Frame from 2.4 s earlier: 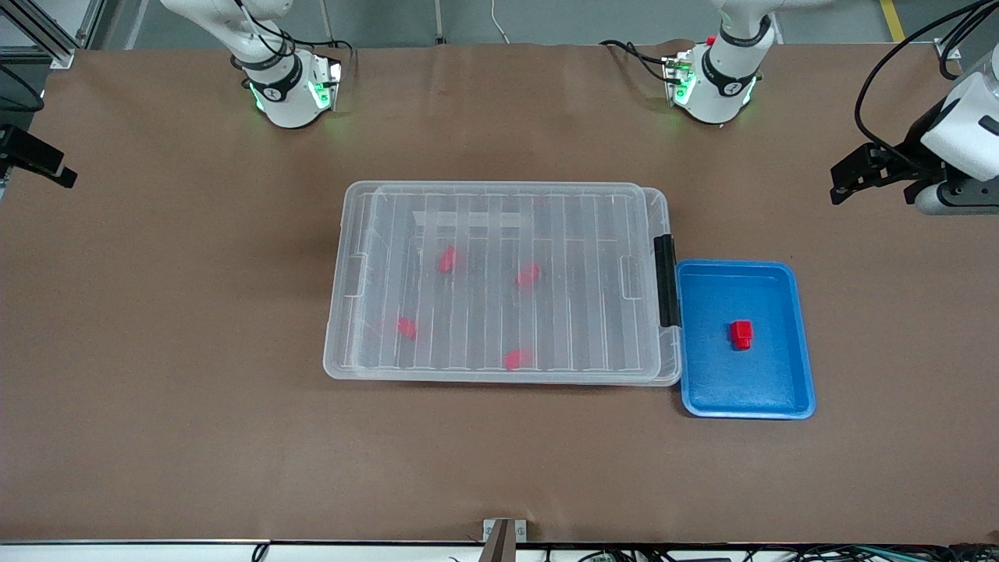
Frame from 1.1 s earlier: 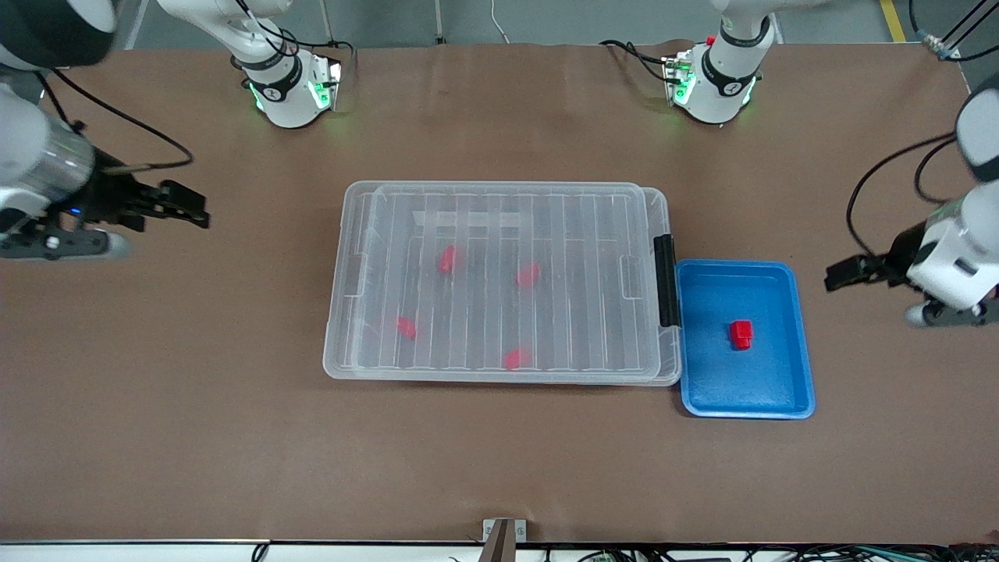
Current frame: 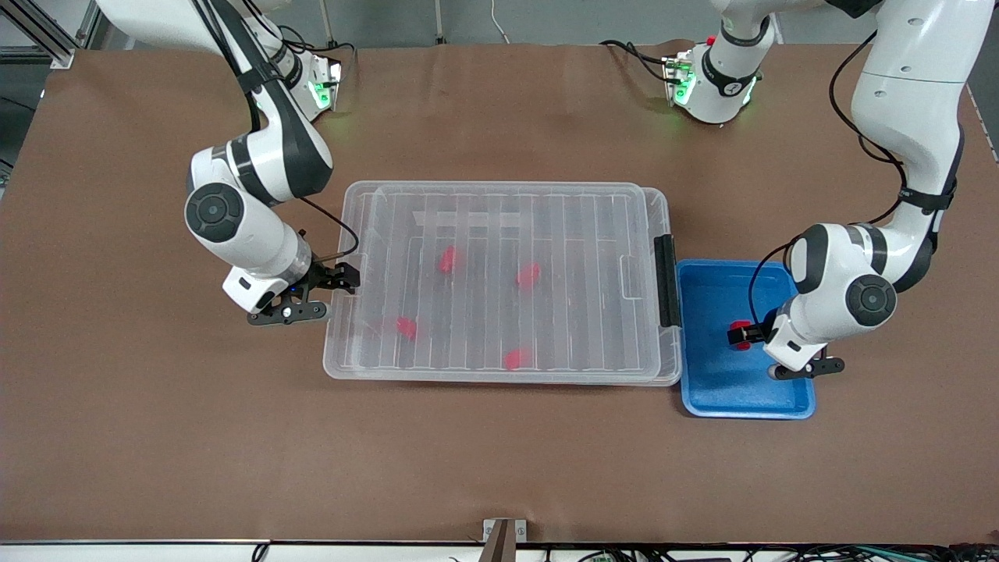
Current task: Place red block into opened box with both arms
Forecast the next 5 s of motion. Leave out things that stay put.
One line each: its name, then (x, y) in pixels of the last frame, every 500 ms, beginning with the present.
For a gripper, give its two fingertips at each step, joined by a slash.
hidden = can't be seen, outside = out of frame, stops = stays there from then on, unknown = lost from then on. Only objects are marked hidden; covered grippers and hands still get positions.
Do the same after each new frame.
red block: (741, 334) (742, 337) (744, 339) (748, 339) (714, 298) (613, 279) hidden hidden hidden hidden (593, 297)
clear plastic box lid: (495, 281) (472, 281) (428, 279) (385, 278) (367, 278) stops
robot's left gripper: (734, 340)/(772, 334) (728, 329)/(755, 329) (733, 329)/(749, 329) (735, 330)/(752, 330) (699, 285)/(718, 284) (601, 274)/(619, 272) (584, 288)/(599, 287) (581, 291)/(599, 290) (584, 294)/(629, 291) (655, 291)/(714, 287) (783, 264)/(853, 261)
robot's right gripper: (305, 295)/(350, 289) (279, 302)/(326, 296) (231, 299)/(278, 292) (193, 295)/(240, 287) (164, 294)/(212, 285) (135, 286)/(187, 281) (23, 194)/(86, 205) outside/(64, 191) (2, 184)/(64, 196) (4, 185)/(66, 196) (96, 249)/(134, 248)

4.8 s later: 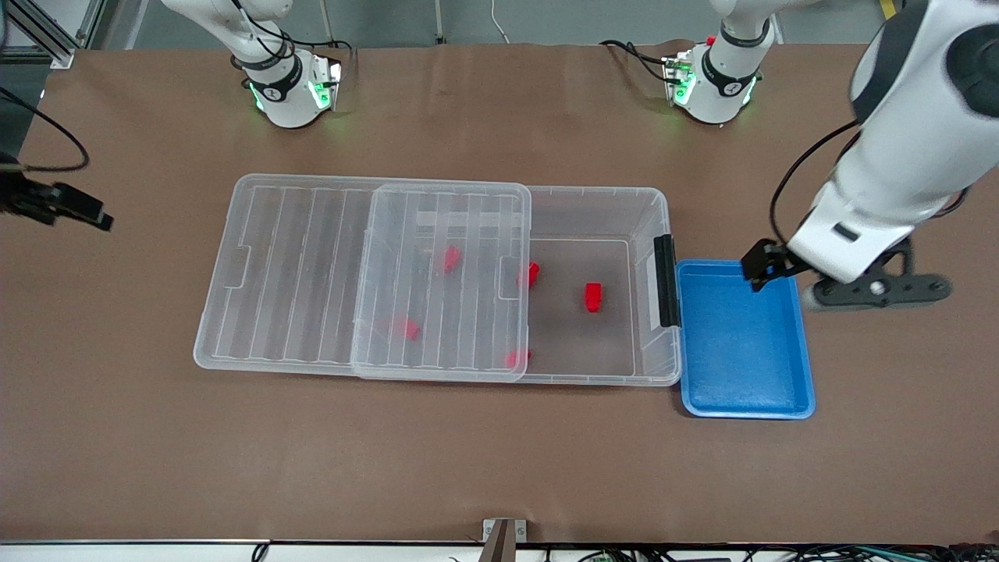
clear plastic box lid: (367, 278) (367, 278) (367, 278) (382, 278) (417, 279) (453, 279) (475, 279) (482, 279) stops
robot's left gripper: (757, 283)/(824, 280) (830, 231)/(902, 229) (876, 179)/(949, 176) (871, 165)/(940, 163) (850, 169)/(918, 168) (844, 171)/(913, 171) (845, 178)/(913, 178) (837, 204)/(903, 205) (817, 208)/(883, 209) (820, 198)/(888, 200) (820, 192)/(887, 194)
robot's right gripper: (58, 221)/(111, 226) (155, 266)/(162, 265) (195, 264)/(196, 264) (228, 265)/(228, 265) (264, 263)/(265, 263) (303, 265)/(303, 265) (325, 264)/(325, 264) (328, 263)/(329, 263) (334, 263)/(334, 262) (247, 263)/(262, 262) (60, 198)/(118, 205)

